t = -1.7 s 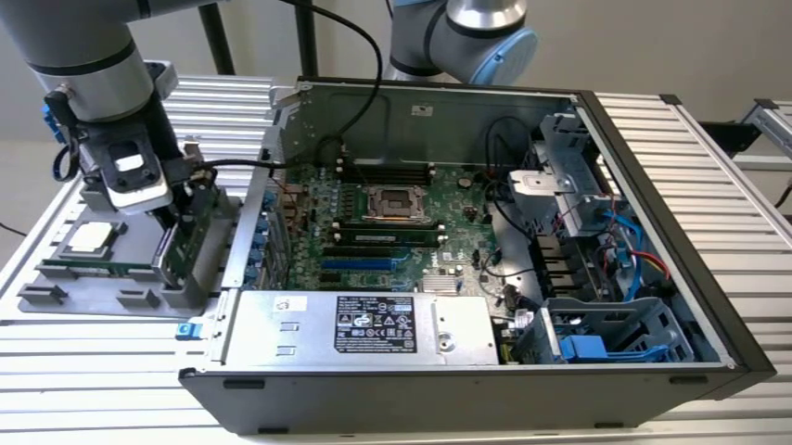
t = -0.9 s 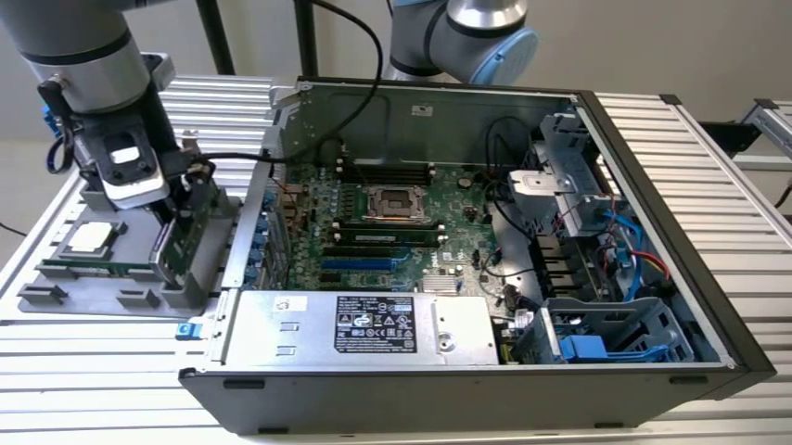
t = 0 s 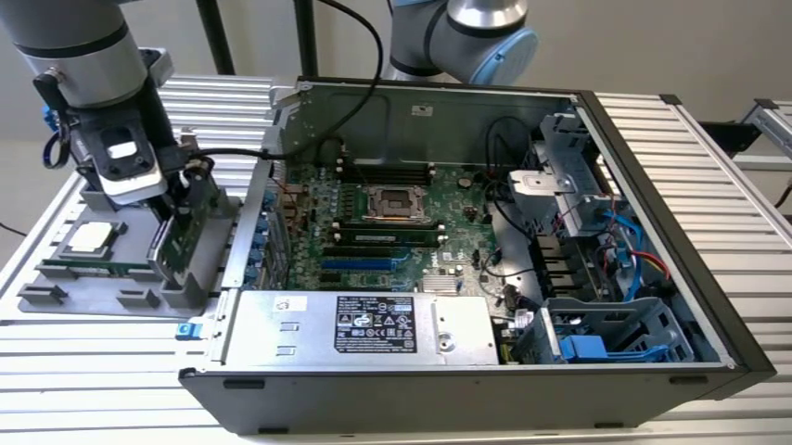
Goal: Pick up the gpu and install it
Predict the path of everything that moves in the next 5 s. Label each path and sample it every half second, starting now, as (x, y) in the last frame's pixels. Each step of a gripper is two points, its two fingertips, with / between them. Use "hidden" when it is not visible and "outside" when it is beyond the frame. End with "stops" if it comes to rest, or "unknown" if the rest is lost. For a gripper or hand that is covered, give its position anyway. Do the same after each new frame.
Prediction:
green graphics card: (183, 230) (181, 227) (180, 225) (179, 224) (178, 220) (176, 216) (174, 212) (172, 208) (170, 204) (168, 200) (166, 196)
gripper: (176, 224)/(176, 224) (175, 221)/(175, 221) (174, 219)/(174, 219) (173, 218)/(173, 218) (172, 217)/(172, 217) (171, 214)/(171, 214) (169, 211)/(169, 211) (168, 207)/(168, 207) (166, 203)/(166, 203) (164, 200)/(164, 200) (162, 196)/(162, 196)

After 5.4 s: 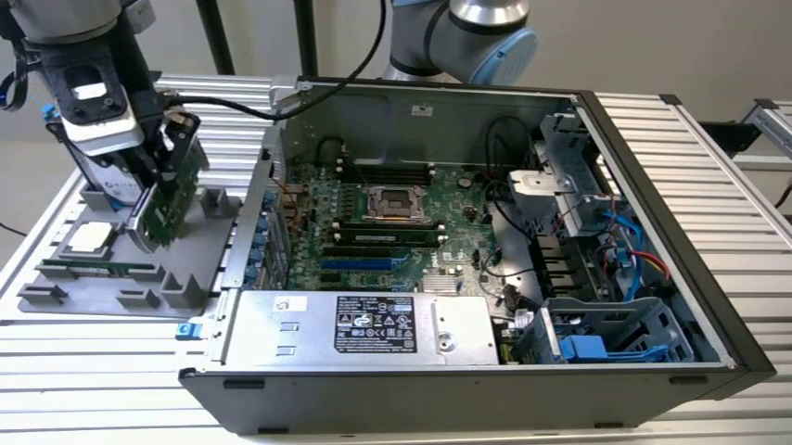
green graphics card: (165, 193) (163, 189) (161, 186) (160, 183) (157, 179) (155, 176) (153, 172) (151, 168) (148, 164) (146, 159) (143, 154)
gripper: (161, 193)/(161, 193) (159, 189)/(159, 189) (157, 186)/(157, 186) (155, 182)/(155, 182) (153, 179)/(153, 179) (151, 175)/(151, 175) (149, 171)/(149, 171) (147, 167)/(147, 167) (145, 163)/(145, 163) (143, 158)/(143, 158) (141, 154)/(141, 154)

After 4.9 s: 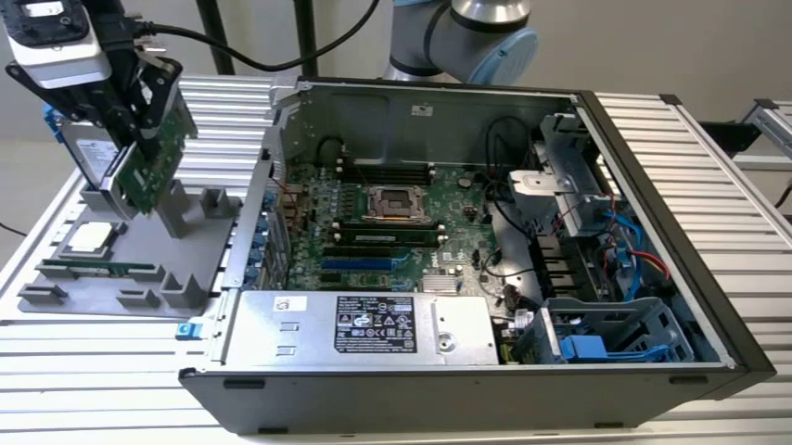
green graphics card: (144, 155) (141, 150) (139, 145) (137, 141) (135, 137) (132, 133) (130, 129) (127, 125) (126, 122) (125, 119) (123, 116)
gripper: (141, 155)/(141, 155) (139, 150)/(139, 150) (136, 145)/(136, 145) (133, 140)/(133, 140) (131, 135)/(131, 135) (128, 129)/(128, 129) (125, 124)/(125, 124) (123, 120)/(123, 120) (120, 115)/(120, 115) (118, 110)/(118, 110) (117, 108)/(117, 108)

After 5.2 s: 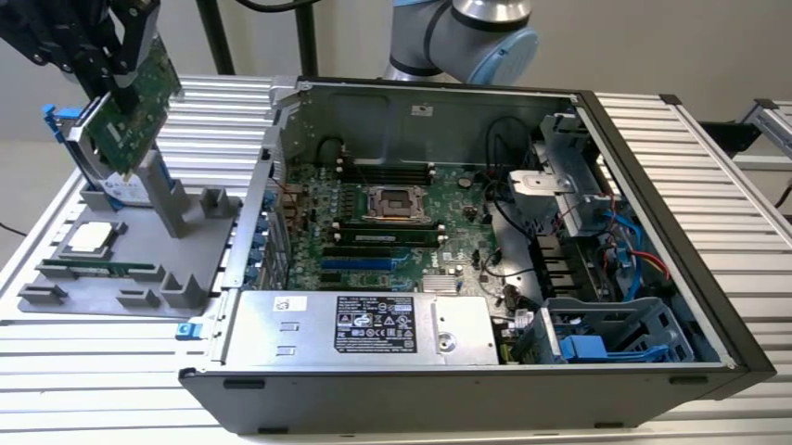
green graphics card: (123, 115) (124, 115) (130, 115) (138, 115) (146, 115) (152, 115) (158, 115) (166, 115) (173, 115) (181, 115) (188, 115)
gripper: (117, 108)/(117, 108) (118, 108)/(118, 108) (124, 108)/(124, 108) (133, 109)/(133, 109) (141, 109)/(141, 109) (148, 109)/(148, 109) (154, 109)/(154, 109) (160, 110)/(160, 110) (168, 110)/(168, 110) (176, 110)/(176, 110) (183, 110)/(183, 110)

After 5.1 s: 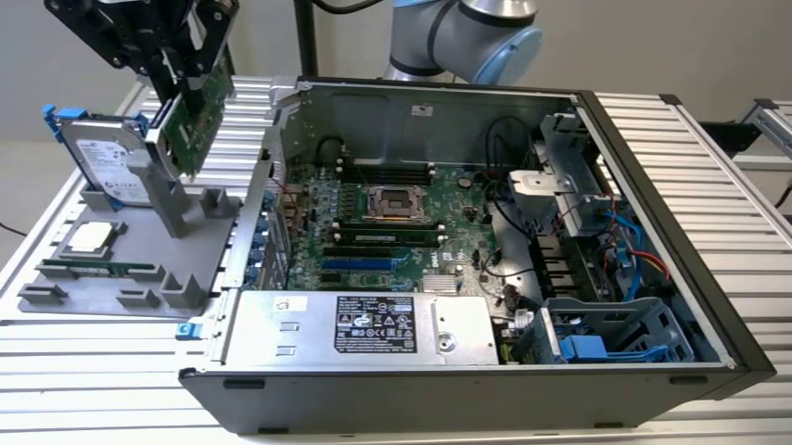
green graphics card: (189, 115) (197, 115) (204, 115) (210, 115) (217, 115) (224, 115) (232, 115) (239, 115) (246, 115) (253, 115) (261, 115)
gripper: (185, 110)/(185, 110) (192, 110)/(192, 110) (200, 111)/(200, 111) (207, 111)/(207, 111) (214, 111)/(214, 111) (221, 111)/(221, 111) (228, 112)/(228, 112) (236, 112)/(236, 112) (243, 112)/(243, 112) (251, 112)/(251, 112) (260, 112)/(260, 112)

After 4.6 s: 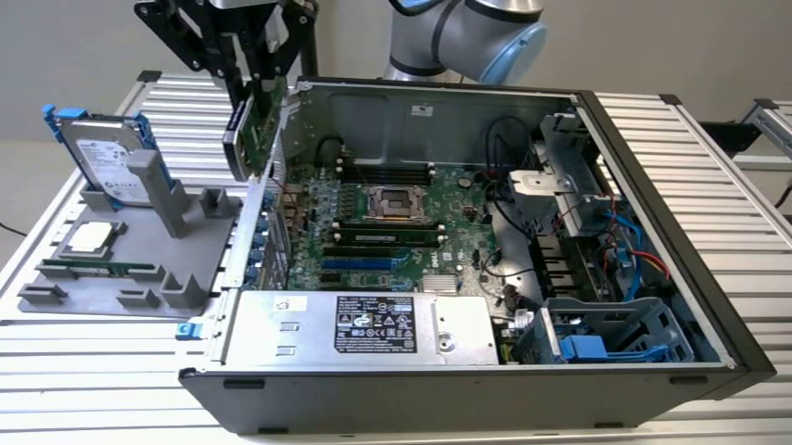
green graphics card: (255, 115) (263, 115) (271, 115) (279, 115) (286, 115) (294, 115) (302, 115) (311, 115) (319, 116) (327, 116) (334, 117)
gripper: (253, 112)/(253, 112) (261, 113)/(261, 113) (269, 113)/(269, 113) (277, 113)/(277, 113) (284, 113)/(284, 113) (293, 113)/(293, 113) (301, 114)/(301, 114) (310, 114)/(310, 114) (318, 114)/(318, 114) (326, 114)/(326, 114) (334, 115)/(334, 115)

